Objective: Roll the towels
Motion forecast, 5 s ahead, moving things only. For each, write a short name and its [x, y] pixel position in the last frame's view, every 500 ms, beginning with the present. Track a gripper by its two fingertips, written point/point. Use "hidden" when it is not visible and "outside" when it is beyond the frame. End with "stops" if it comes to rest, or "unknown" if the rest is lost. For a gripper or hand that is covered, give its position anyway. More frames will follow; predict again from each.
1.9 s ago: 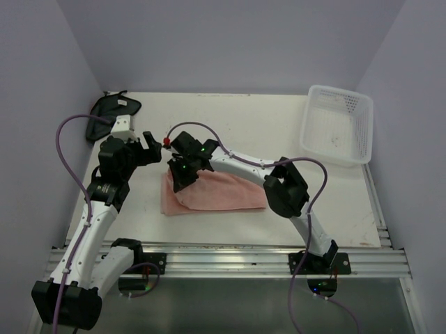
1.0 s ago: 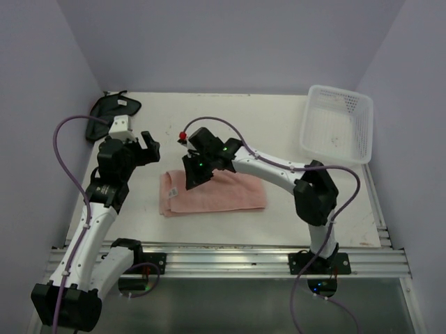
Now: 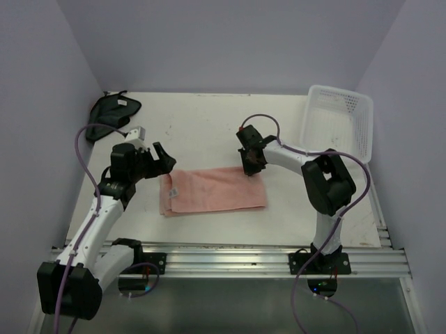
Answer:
pink towel: [213, 191] [227, 179] stops
robot's left gripper: [156, 164]/[174, 161] [163, 178]/[180, 173] [181, 189]/[194, 188] [188, 192]/[198, 191] [191, 194]/[196, 194] [192, 191]/[192, 191] [188, 186]/[188, 186] [185, 198]/[185, 198] [180, 195]/[188, 193] [177, 168]/[192, 166] [177, 167]/[189, 166]
robot's right gripper: [249, 174]/[249, 174] [260, 159]/[260, 159] [261, 158]/[261, 158] [261, 158]/[261, 158] [261, 158]/[261, 158] [261, 158]/[261, 158] [261, 158]/[261, 158] [261, 158]/[261, 158] [260, 158]/[260, 158] [259, 154]/[263, 154] [268, 167]/[268, 167]

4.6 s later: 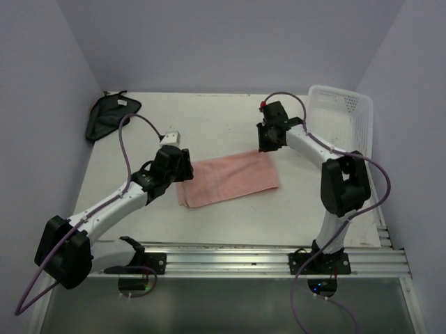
robot's left gripper: [178, 170]/[192, 169] [178, 166]/[189, 164] [183, 164]/[185, 164] [178, 167]/[178, 167] [177, 169]/[180, 168] [170, 156]/[183, 153] [187, 133]/[202, 131] [222, 130]/[237, 131] [248, 135]/[263, 137] [260, 148]/[275, 150] [259, 153]/[273, 155]
robot's right gripper: [260, 151]/[263, 150] [268, 176]/[268, 176] [269, 184]/[269, 184] [269, 185]/[269, 185] [268, 186]/[268, 186] [263, 171]/[267, 171] [274, 176]/[283, 177] [273, 184]/[281, 187] [275, 185]/[275, 185] stops

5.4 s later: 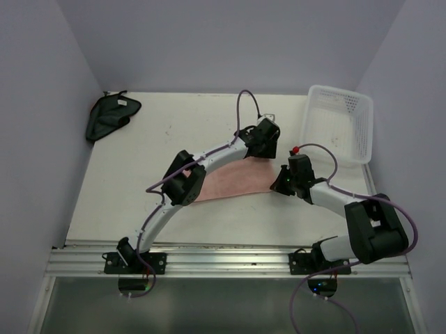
robot's left gripper: [259, 154]/[272, 155] [260, 156]/[272, 157] [261, 157]/[271, 158] [262, 157]/[267, 158] [262, 157]/[266, 158] [262, 158]/[267, 159] [261, 159]/[266, 160] [262, 157]/[266, 158] [261, 157]/[261, 157] [260, 156]/[260, 156] [256, 155]/[256, 155]
robot's right gripper: [271, 188]/[271, 188] [271, 188]/[271, 188] [272, 190]/[276, 191] [272, 188]/[281, 191] [270, 183]/[279, 185] [270, 184]/[273, 184] [269, 187]/[269, 187] [272, 186]/[272, 186] [269, 185]/[269, 185] [265, 184]/[265, 184] [260, 185]/[260, 185]

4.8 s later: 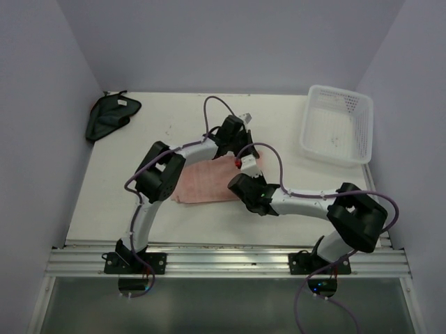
pink towel: [217, 179] [216, 179] [213, 180] [211, 183] [207, 186] [205, 188] [204, 189] [203, 190] stops
robot's left gripper: [257, 155]/[257, 155] [255, 155]/[255, 155] [250, 156]/[250, 156] [244, 156]/[244, 156] [240, 158]/[240, 158] [238, 156]/[238, 156] [234, 157]/[234, 157] [233, 158]/[233, 158] stops
robot's right gripper: [261, 185]/[261, 185] [257, 187]/[257, 187] [253, 187]/[253, 187] [252, 187]/[252, 187] [249, 188]/[250, 188] [243, 193]/[251, 188] [258, 171]/[264, 171] [250, 184]/[256, 186] [248, 184]/[255, 187] [247, 180]/[255, 183] [243, 185]/[251, 188]

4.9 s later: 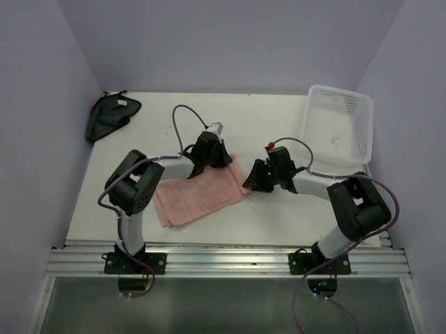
pink towel: [201, 191] [200, 193] [200, 194] [200, 195] [201, 195] [202, 196] [203, 197] [204, 199] [205, 200] stops
robot's left gripper: [230, 160]/[230, 160] [229, 160]/[229, 160] [228, 161]/[229, 161] [220, 154]/[225, 154] [236, 149]/[242, 148] [238, 160]/[247, 159] [235, 164]/[244, 164] [235, 165]/[244, 166] [233, 167]/[242, 168] [233, 169]/[238, 170] [236, 169]/[237, 169]
robot's right gripper: [244, 185]/[251, 188] [241, 188]/[246, 189] [242, 190]/[244, 190] [243, 192]/[246, 192] [245, 193]/[247, 193] [247, 194]/[249, 194] stops

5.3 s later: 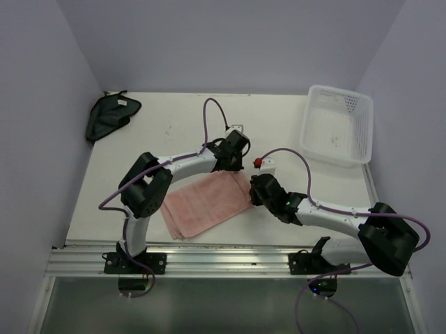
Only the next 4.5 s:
pink towel: [206, 203] [210, 198] [213, 196] [215, 196] [216, 196] [215, 196] [212, 198] [209, 199] stops
robot's left gripper: [236, 165]/[237, 165] [240, 154]/[241, 154] [240, 156]/[241, 156] [240, 156]/[240, 156] [238, 160]/[239, 160] [235, 163]/[236, 163] [232, 166]/[232, 166] [228, 168]/[228, 168] [227, 169]/[227, 169] [225, 169]/[225, 169]
robot's right gripper: [251, 192]/[253, 192] [251, 183]/[253, 182] [257, 181]/[259, 180] [258, 182]/[260, 181] [258, 186]/[259, 184] [254, 190]/[255, 188] [249, 194]/[249, 193] [246, 195]/[246, 194] [245, 196]/[245, 194] [240, 200]/[241, 195]

